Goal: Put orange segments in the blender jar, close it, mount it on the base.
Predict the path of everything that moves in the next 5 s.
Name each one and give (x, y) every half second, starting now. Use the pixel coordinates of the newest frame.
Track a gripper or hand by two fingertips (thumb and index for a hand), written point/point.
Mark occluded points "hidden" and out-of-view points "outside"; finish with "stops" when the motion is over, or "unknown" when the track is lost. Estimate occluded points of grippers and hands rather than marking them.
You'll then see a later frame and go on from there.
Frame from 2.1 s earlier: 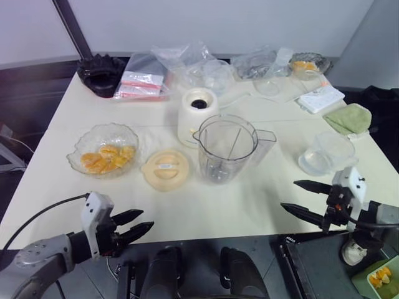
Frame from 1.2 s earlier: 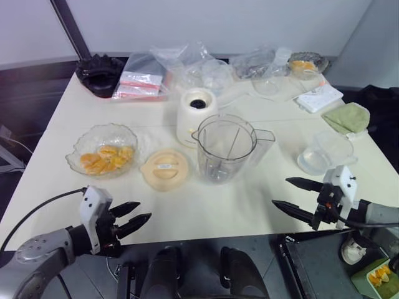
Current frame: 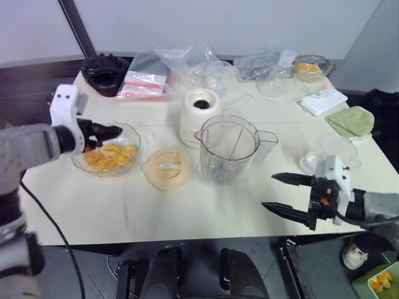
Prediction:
peeled orange segments: (113, 164) (113, 164) (113, 164) (113, 163) (113, 158) (111, 141) (114, 125) (169, 99) (236, 103) (234, 141) (225, 163)
left gripper: (118, 128)/(122, 130) (122, 135)/(132, 145) (117, 145)/(128, 154) (116, 153)/(129, 158) (117, 153)/(126, 155) (116, 138)/(123, 140) (115, 123)/(120, 131) (169, 97)/(172, 100) (235, 101)/(237, 104) (239, 123)/(243, 134) (234, 108)/(244, 132)
right gripper: (271, 176)/(261, 203) (271, 180)/(260, 206) (274, 180)/(262, 205) (274, 179)/(261, 204) (275, 176)/(261, 200) (277, 176)/(262, 199) (280, 177)/(265, 198) (296, 171)/(277, 190) (305, 169)/(281, 185) (309, 170)/(284, 185) (332, 168)/(301, 179)
human hand: outside outside outside outside outside (370, 95)/(361, 91) (372, 107)/(363, 101) (380, 111)/(373, 109) (373, 110)/(365, 107) (373, 108)/(364, 107) (380, 106)/(372, 106)

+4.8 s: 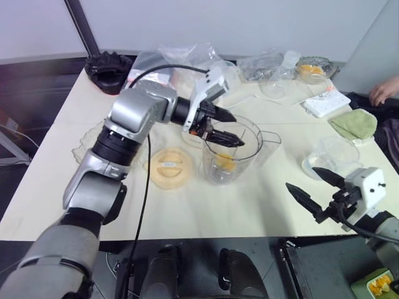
peeled orange segments: (225, 162) (225, 164) (220, 164) (219, 164) stops
clear plastic measuring cup: (330, 157) (330, 157) (326, 154) (325, 154) (322, 153) (321, 152) (323, 149) (328, 124) (306, 83) (280, 76) (262, 84)
peach blender lid: (169, 168) (169, 168) (165, 170) (164, 170) stops
clear blender jar: (231, 150) (231, 150) (226, 150) (224, 149) (222, 149) stops
left gripper: (236, 120)/(244, 144) (231, 90)/(243, 115) (218, 108)/(229, 137) (203, 118)/(214, 148) (201, 120)/(212, 150) (202, 121)/(212, 151) (199, 123)/(210, 153) (191, 121)/(202, 150) (188, 119)/(198, 147) stops
right gripper: (312, 168)/(286, 183) (362, 167)/(324, 172) (380, 167)/(341, 169) (375, 164)/(339, 167) (366, 160)/(338, 163) (357, 154)/(337, 156) (349, 149)/(341, 150) (356, 121)/(350, 122) (338, 70)/(333, 72) (314, 55)/(310, 60) (290, 58)/(286, 63)
human hand: (382, 103)/(373, 105) (376, 111)/(371, 108) (368, 107)/(363, 103) (366, 106)/(361, 103) (364, 105)/(357, 102) (362, 103)/(354, 101) (363, 103)/(356, 102) (362, 100)/(355, 99) outside outside outside

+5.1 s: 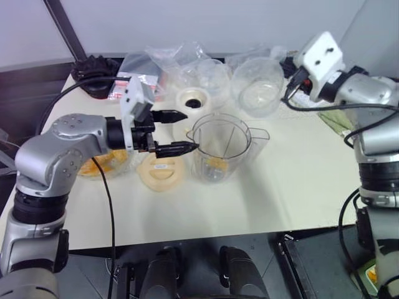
clear plastic measuring cup: (258, 87) (253, 100) (252, 103) (281, 112) (321, 128) (328, 143) (329, 146) (329, 148) (329, 148) (343, 156) (343, 156)
left gripper: (188, 116)/(199, 145) (188, 116)/(199, 145) (190, 116)/(201, 145) (193, 119)/(204, 148) (197, 123)/(208, 152) (199, 128)/(210, 157) (199, 128)/(210, 158) (198, 130)/(209, 158) (175, 126)/(186, 153) (163, 150)/(167, 174) (162, 148)/(166, 168)
right gripper: (285, 59)/(281, 64) (276, 66)/(272, 73) (275, 69)/(271, 76) (305, 93)/(301, 98) (346, 123)/(341, 125) (356, 142)/(348, 143) (360, 148)/(342, 154) (368, 158)/(341, 161) (378, 164)/(345, 160) (349, 173)/(319, 179) (325, 163)/(297, 173)
human hand: outside outside outside outside (367, 120)/(373, 128) (367, 121)/(373, 128) (367, 121)/(372, 129) (367, 122)/(373, 130) (369, 123)/(375, 131) (384, 130)/(389, 138) (382, 133)/(387, 140)

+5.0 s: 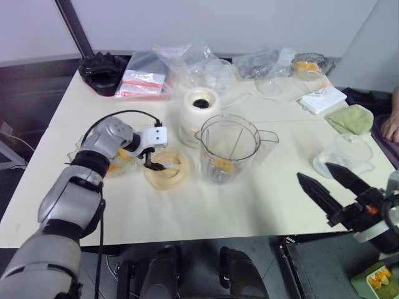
peeled orange segments: (223, 165) (223, 165) (223, 165) (223, 165) (223, 165) (223, 165) (226, 166) (226, 166) (226, 166) (228, 166) (232, 168)
clear plastic measuring cup: (343, 156) (343, 156) (337, 155) (342, 158) (341, 157) (343, 158) (343, 158) (343, 158) (343, 158) (344, 159) (347, 164)
peach blender lid: (165, 170) (165, 170) (163, 171) (188, 102) (240, 98) (235, 129) (236, 141) (235, 141) (234, 140) (237, 141) (243, 140)
clear blender jar: (228, 150) (228, 150) (228, 150) (228, 150) (228, 150) (229, 151) (233, 153) (233, 153) (232, 153) (234, 153) (239, 154)
left gripper: (162, 148)/(166, 168) (167, 157)/(170, 176) (171, 164)/(170, 171) (195, 94)/(196, 105) (247, 85)/(248, 98) (242, 119)/(241, 130) (245, 133)/(243, 143) (244, 133)/(243, 143) (243, 132)/(241, 142) (245, 133)/(244, 143) (249, 132)/(251, 140)
right gripper: (325, 163)/(297, 173) (311, 178)/(284, 189) (305, 188)/(282, 212) (300, 180)/(278, 203) (293, 171)/(270, 188) (286, 169)/(262, 185) (281, 166)/(255, 180) (285, 154)/(259, 163) (273, 143)/(252, 153) (264, 149)/(257, 155) (268, 151)/(262, 156)
human hand: (382, 133)/(387, 140) (382, 134)/(387, 141) (374, 132)/(379, 140) (380, 134)/(385, 141) (378, 133)/(383, 141) (379, 135)/(385, 143) (380, 135)/(385, 143) (380, 135)/(385, 143) (380, 136)/(385, 143) (382, 137)/(387, 144) (385, 143)/(390, 150)

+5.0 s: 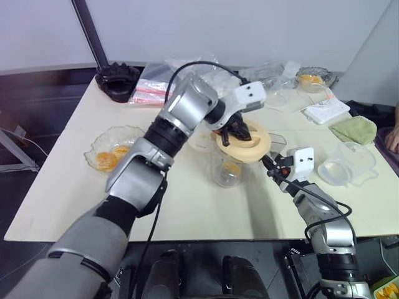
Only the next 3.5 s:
peeled orange segments: (232, 168) (226, 167) (234, 162) (258, 76) (207, 72) (197, 85) stops
clear plastic measuring cup: (347, 164) (345, 158) (340, 155) (334, 151) stops
peach blender lid: (243, 140) (234, 141) (241, 132) (262, 22) (210, 4) (197, 21) (194, 24) (197, 27)
clear blender jar: (239, 154) (232, 154) (238, 147) (261, 52) (208, 45) (197, 61) stops
left gripper: (249, 132)/(251, 140) (247, 103)/(254, 127) (213, 57)/(227, 83) (173, 124)/(188, 144) (144, 111)/(166, 127) (134, 108)/(158, 122) (136, 104)/(160, 119) (137, 103)/(161, 118)
right gripper: (268, 151)/(262, 156) (263, 148)/(257, 153) (271, 141)/(264, 146) (302, 42)/(296, 45) (246, 39)/(239, 41) (232, 53)/(226, 56) (227, 54)/(221, 58) (231, 54)/(225, 57)
human hand: (385, 143)/(390, 150) (383, 134)/(388, 141) (378, 132)/(384, 138) outside (377, 128)/(382, 135) (376, 127)/(381, 134) (379, 128)/(384, 135) (383, 127)/(388, 135)

